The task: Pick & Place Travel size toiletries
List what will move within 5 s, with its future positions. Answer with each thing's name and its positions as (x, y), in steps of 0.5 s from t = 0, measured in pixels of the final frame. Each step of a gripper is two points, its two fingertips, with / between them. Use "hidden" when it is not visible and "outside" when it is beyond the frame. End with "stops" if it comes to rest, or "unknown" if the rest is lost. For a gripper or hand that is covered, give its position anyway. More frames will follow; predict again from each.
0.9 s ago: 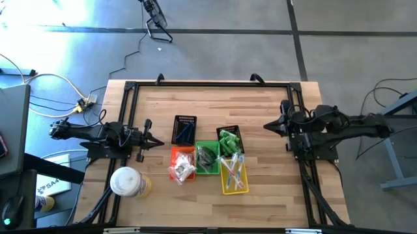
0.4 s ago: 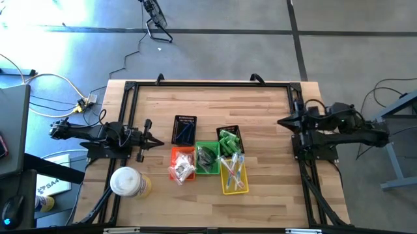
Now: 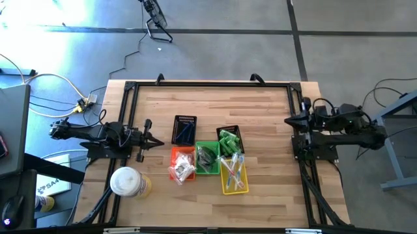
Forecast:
robot's right gripper: (284, 120)/(284, 120) (290, 120)/(290, 120) (275, 123)/(275, 123) (264, 130)/(264, 129) stops

